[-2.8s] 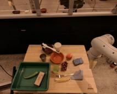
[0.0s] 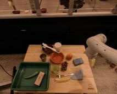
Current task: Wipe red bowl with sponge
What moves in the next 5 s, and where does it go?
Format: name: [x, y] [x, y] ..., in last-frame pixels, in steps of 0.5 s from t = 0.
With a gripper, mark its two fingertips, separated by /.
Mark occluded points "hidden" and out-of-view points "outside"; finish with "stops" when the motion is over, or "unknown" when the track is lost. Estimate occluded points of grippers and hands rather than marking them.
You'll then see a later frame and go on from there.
robot's right gripper: [91, 66]/[84, 55] [90, 66]/[83, 55] [90, 65]/[82, 54] [89, 64]/[82, 54] [89, 64]/[81, 54] [89, 64]/[81, 54] [88, 65]/[81, 55] [88, 65]/[81, 56] [88, 66]/[81, 57] [88, 67]/[81, 58] [85, 66]/[78, 57]

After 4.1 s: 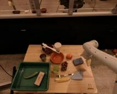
blue sponge: [78, 62] [78, 62] [78, 62] [78, 62] [78, 62] [78, 62] [78, 62] [77, 61] [75, 60] [73, 58] [72, 57]
robot's right gripper: [88, 66]/[81, 57] [88, 67]/[81, 58] [84, 66]/[78, 57] [82, 67]/[78, 58] [81, 68]/[77, 58] [81, 66]/[78, 60] [80, 63]/[79, 63] [80, 63]/[80, 63] [81, 62]/[81, 61] [81, 59]/[81, 58] [78, 56]/[78, 56]

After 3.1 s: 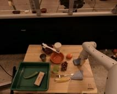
blue sponge: [78, 62] [77, 60] [75, 59] [73, 58] [71, 57] [70, 56] [68, 55] [66, 54] [65, 52] [63, 51] [61, 50]
robot's right gripper: [80, 63]/[79, 63] [80, 63]/[80, 63] [81, 62]/[81, 61] [81, 58]/[81, 57] [78, 56]/[78, 55] [76, 54]/[75, 54] [73, 53]/[73, 53] [71, 53]/[71, 52] [68, 53]/[68, 52] [65, 52]/[65, 52] [63, 52]/[63, 52]

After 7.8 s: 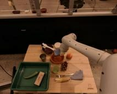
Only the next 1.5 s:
blue sponge: [59, 52] [59, 52] [58, 53] [58, 54]
robot's right gripper: [60, 54]/[60, 53] [60, 54]/[60, 54] [59, 55]/[59, 55] [59, 57]/[59, 56]

